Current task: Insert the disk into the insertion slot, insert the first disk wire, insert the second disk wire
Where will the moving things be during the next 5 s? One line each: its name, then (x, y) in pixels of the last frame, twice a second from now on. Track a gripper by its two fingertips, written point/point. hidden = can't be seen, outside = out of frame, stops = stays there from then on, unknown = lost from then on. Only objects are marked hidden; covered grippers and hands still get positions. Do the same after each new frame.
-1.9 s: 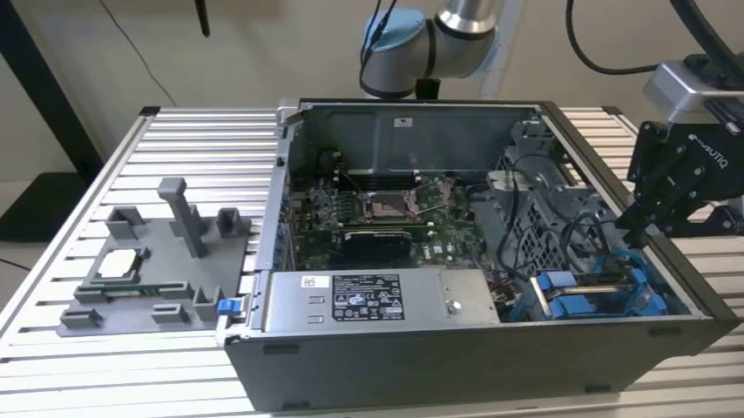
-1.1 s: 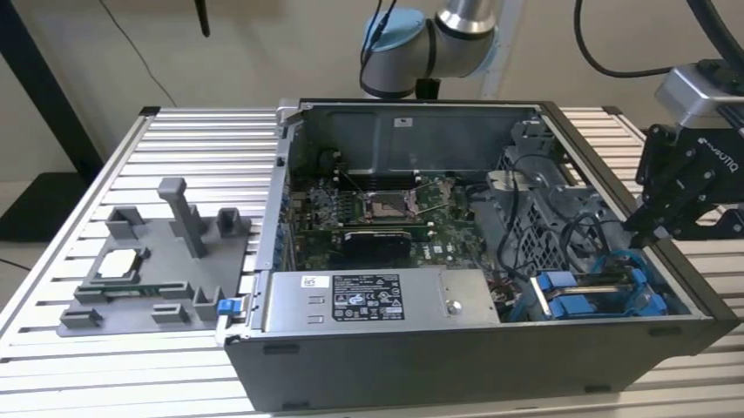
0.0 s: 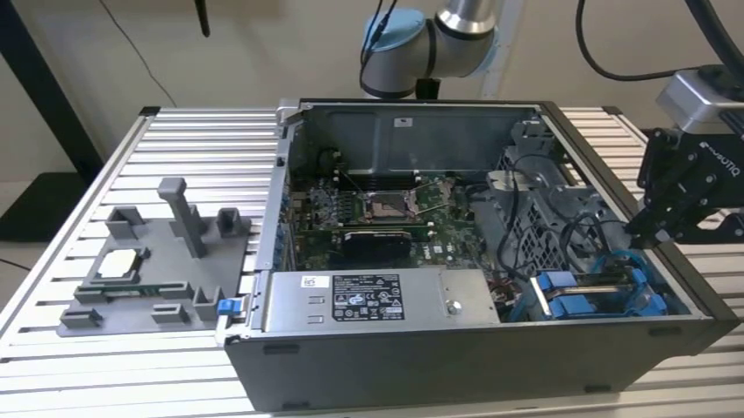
gripper: (627, 200)/(673, 271) (626, 203)/(671, 273) (624, 205)/(669, 275) (623, 206)/(667, 276) (621, 204)/(663, 274) (619, 200)/(659, 270) (621, 198)/(660, 268) (626, 199)/(667, 270) (632, 201)/(674, 274) (630, 199)/(670, 271) (638, 236)/(638, 236)

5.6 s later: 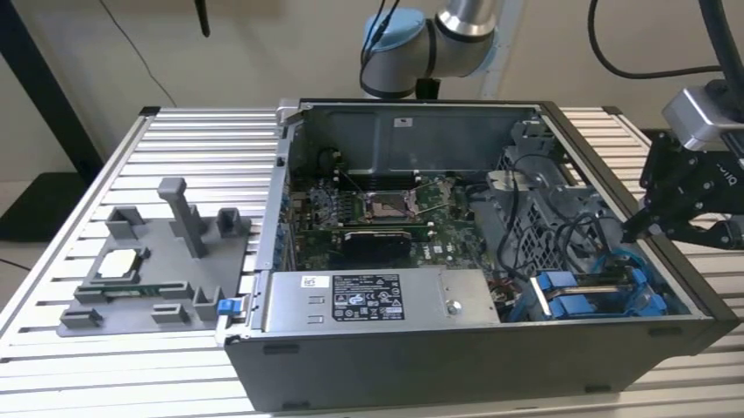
gripper: (636, 233)/(636, 233) (637, 231)/(637, 231) (630, 191)/(668, 265) (634, 196)/(673, 271) (636, 198)/(676, 274) (634, 202)/(673, 278) (634, 203)/(673, 278) (643, 244)/(643, 244) (644, 244)/(644, 244) (638, 204)/(677, 281) (642, 204)/(682, 282)

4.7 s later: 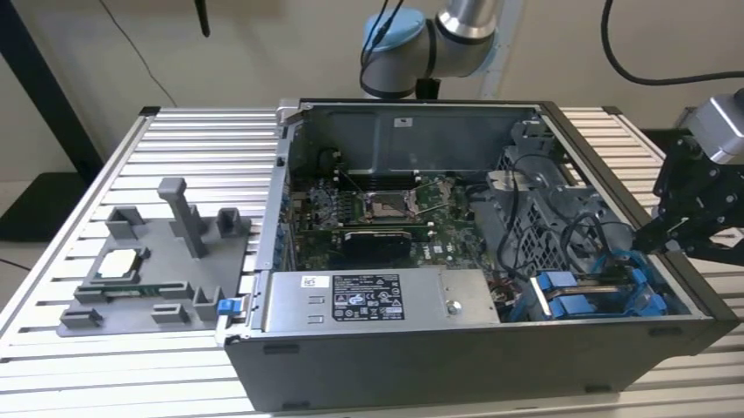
gripper: (640, 203)/(680, 280) (641, 204)/(681, 282) (640, 201)/(677, 279) (640, 201)/(675, 279) (641, 199)/(671, 277) (643, 237)/(643, 237) (641, 231)/(641, 231) (644, 220)/(644, 220) (645, 180)/(671, 260) (649, 232)/(649, 232) (655, 238)/(655, 238)

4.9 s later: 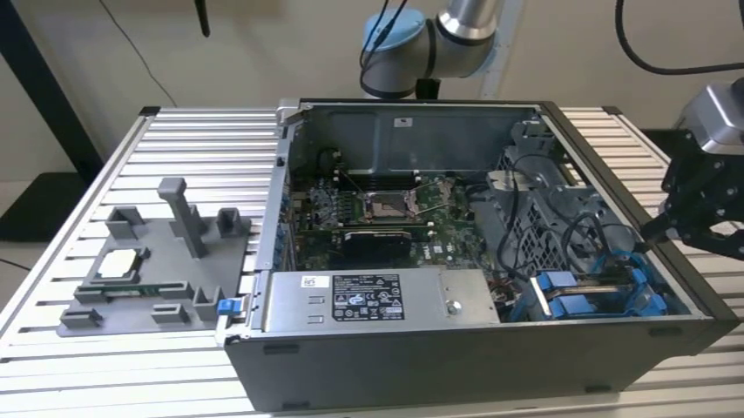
black disk cable: (595, 238) (595, 238) (595, 238) (595, 238) (595, 238) (595, 238) (596, 234) (594, 230) (591, 226) (578, 223) (569, 222)
gripper: (654, 237)/(654, 237) (655, 242)/(655, 242) (656, 243)/(656, 243) (650, 202)/(682, 280) (649, 204)/(681, 282) (653, 247)/(653, 247) (654, 242)/(654, 242) (653, 233)/(653, 233) (642, 228)/(642, 228) (625, 225)/(625, 225) (604, 225)/(604, 225)

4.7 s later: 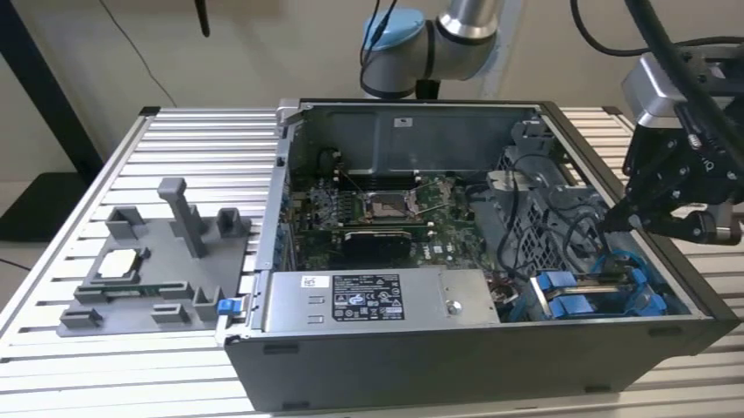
black disk cable: (573, 222) (566, 223) (563, 224) (563, 225) (564, 228) (565, 231) (566, 235) (566, 237) stops
gripper: (617, 225)/(617, 225) (602, 227)/(602, 227) (602, 232)/(602, 232) (603, 237)/(603, 237) (605, 242)/(605, 242) (610, 251)/(610, 251) (611, 257)/(611, 257) (613, 262)/(613, 262) (611, 267)/(611, 267) stops

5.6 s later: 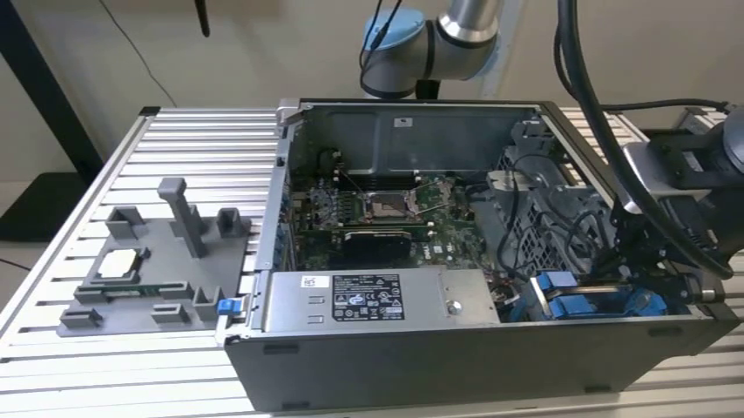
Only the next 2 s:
gripper: (609, 271)/(609, 271) (608, 271)/(608, 271) (606, 273)/(606, 273) (597, 230)/(629, 312) (605, 219)/(639, 302)

